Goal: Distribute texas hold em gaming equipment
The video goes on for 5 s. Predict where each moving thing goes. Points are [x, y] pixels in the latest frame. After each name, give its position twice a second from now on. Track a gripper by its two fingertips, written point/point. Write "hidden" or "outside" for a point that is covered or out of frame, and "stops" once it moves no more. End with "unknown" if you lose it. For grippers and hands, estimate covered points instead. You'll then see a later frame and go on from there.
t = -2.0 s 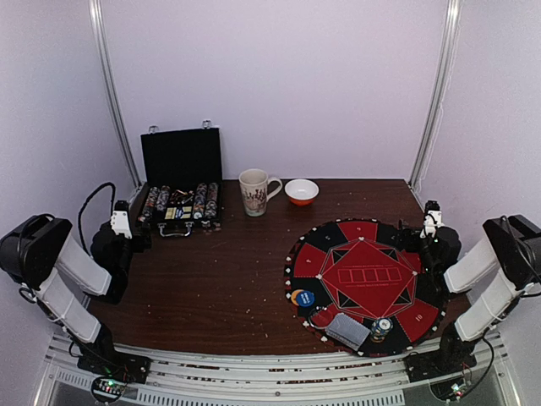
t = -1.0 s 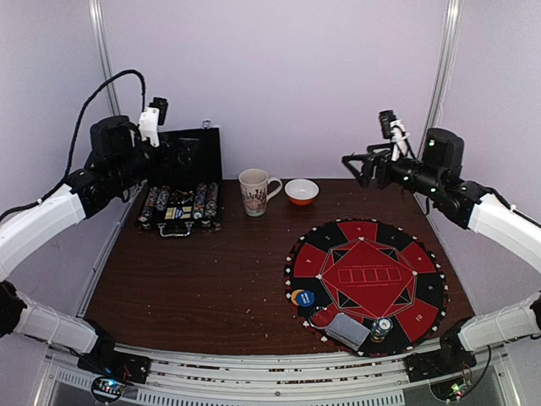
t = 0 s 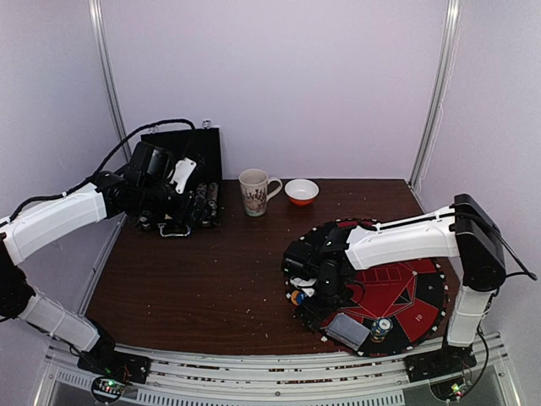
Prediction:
clear round dealer button: [320, 318] [314, 311] [308, 283] [365, 214] [356, 225] hidden hidden hidden hidden hidden hidden
left gripper: [186, 228]/[201, 206] [183, 224]/[197, 201] [182, 221]/[196, 199] [182, 217]/[198, 195] [182, 216]/[198, 195] [183, 216]/[199, 194] [183, 215]/[199, 193] [184, 217]/[200, 195] [192, 230]/[209, 208] [200, 242]/[217, 221] [200, 242]/[217, 222]
right gripper: [318, 331]/[301, 311] [314, 321]/[301, 305] [312, 289]/[297, 277] [374, 213]/[357, 212] [363, 226]/[345, 225] [337, 249]/[321, 241] [312, 273]/[297, 258] [303, 304]/[289, 286] [303, 308]/[291, 291] [305, 306]/[295, 290] [310, 304]/[301, 288]

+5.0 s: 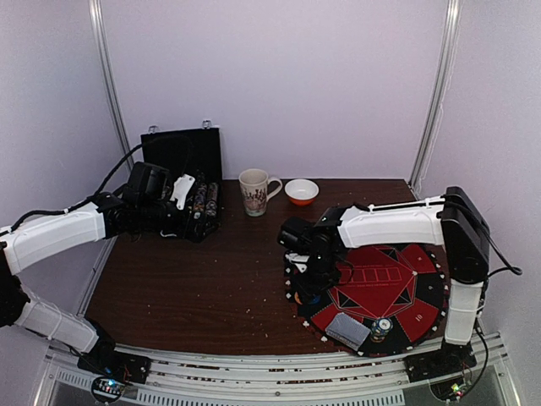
blue small blind button: [311, 297] [348, 270] [406, 257] [426, 258] [426, 257] [426, 257] [426, 256] [425, 255] [424, 256] [421, 263] [424, 267]
left gripper: [200, 242]/[217, 222] [199, 241]/[217, 221] [199, 240]/[216, 220] [199, 240]/[216, 220] [199, 240]/[217, 220] [199, 240]/[217, 219] [199, 239]/[217, 219] [207, 228]/[223, 210] stops
right gripper: [310, 304]/[301, 288] [351, 273]/[339, 265] [413, 254]/[397, 255] [434, 256]/[418, 255] [434, 256]/[418, 255] [434, 256]/[418, 254] [434, 255]/[418, 253] [434, 255]/[417, 253] [433, 255]/[416, 253] [431, 263]/[414, 261] [434, 267]/[416, 265]

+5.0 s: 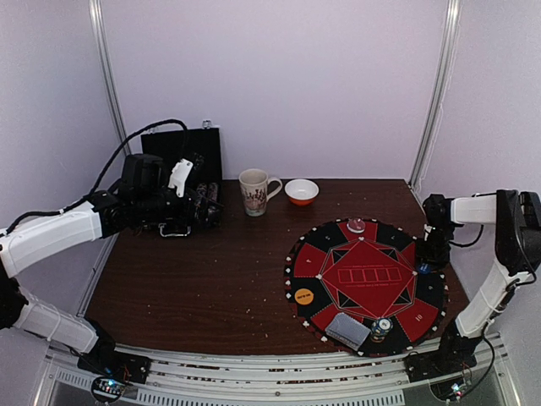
blue small blind button: [424, 267] [429, 274] [434, 281] [435, 284] stops
left gripper: [209, 227]/[223, 207] [206, 228]/[222, 209] [202, 230]/[220, 211] [204, 227]/[221, 208] [208, 221]/[224, 202] [213, 210]/[228, 191] [217, 192]/[235, 173] [211, 197]/[229, 176] [205, 209]/[221, 189] [203, 213]/[219, 194] [203, 213]/[219, 194]
right gripper: [434, 267]/[416, 265] [439, 274]/[420, 269] [444, 281]/[424, 274] [448, 277]/[427, 267] [451, 268]/[428, 253] [426, 263]/[405, 245] [364, 263]/[349, 245] [299, 291]/[289, 270] [309, 287]/[297, 267] [369, 309]/[346, 302] [392, 321]/[366, 320]

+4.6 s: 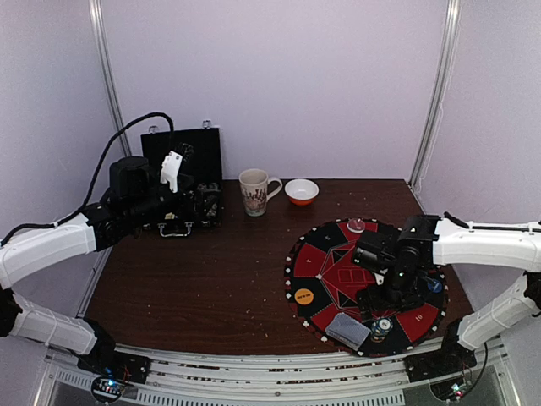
dark poker chip stack: [383, 325] [383, 325] [383, 324] [384, 322] [400, 296] [423, 274] [426, 269] stops
dark poker chip stack: [381, 329] [381, 329] [382, 328] [383, 326] [398, 299] [422, 277] [425, 273] stops
right gripper: [390, 317]/[363, 316] [392, 322]/[367, 321] [394, 325]/[370, 324] [394, 323]/[373, 322] [409, 297]/[389, 297] [432, 276]/[414, 274] [435, 271]/[417, 269] [434, 268]/[416, 266] [436, 268]/[417, 266] [433, 265]/[405, 259] [392, 259]/[370, 256]

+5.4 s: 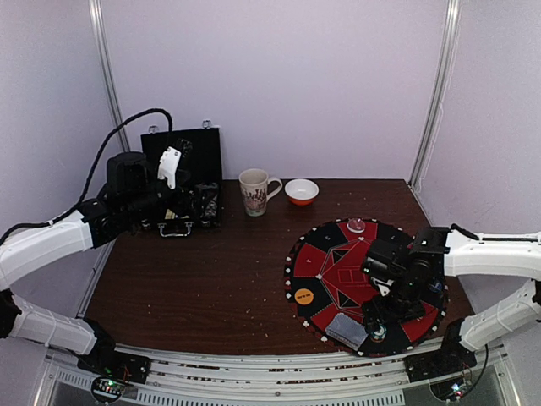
green and blue poker chips: [378, 332] [378, 332] [378, 332] [378, 332] hidden hidden hidden hidden [295, 273] stops
black and white poker chip: [377, 336] [377, 336] [377, 336] [377, 335] [385, 326] stops
left gripper: [198, 211]/[215, 191] [198, 211]/[215, 191] [198, 212]/[215, 192] [198, 213]/[215, 193] [198, 213]/[215, 193] [199, 220]/[217, 199] [201, 241]/[224, 218] [202, 242]/[226, 219] [202, 242]/[225, 219] [199, 240]/[224, 217] [197, 239]/[221, 216]
right gripper: [393, 328]/[367, 331] [392, 333]/[364, 335] [390, 334]/[367, 335] [387, 335]/[370, 334] [388, 315]/[370, 316] [357, 274]/[340, 274] [314, 272]/[298, 270] [304, 275]/[285, 272] [312, 265]/[285, 261] [347, 232]/[326, 228] [419, 253]/[391, 247]

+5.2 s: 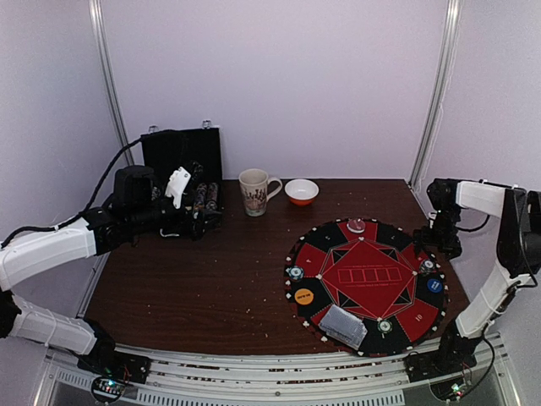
dark poker chip stack: [428, 266] [428, 266] [429, 263] [385, 261] [335, 259] [299, 261] [297, 268] stops
right gripper: [445, 261]/[416, 254] [440, 266]/[418, 262] [439, 265]/[420, 262] [394, 262]/[375, 260] [344, 259]/[326, 259] [308, 260]/[290, 260] [306, 268]/[287, 268] [306, 269]/[287, 270] [306, 268]/[285, 268] [308, 266]/[281, 267] [309, 266]/[278, 266]

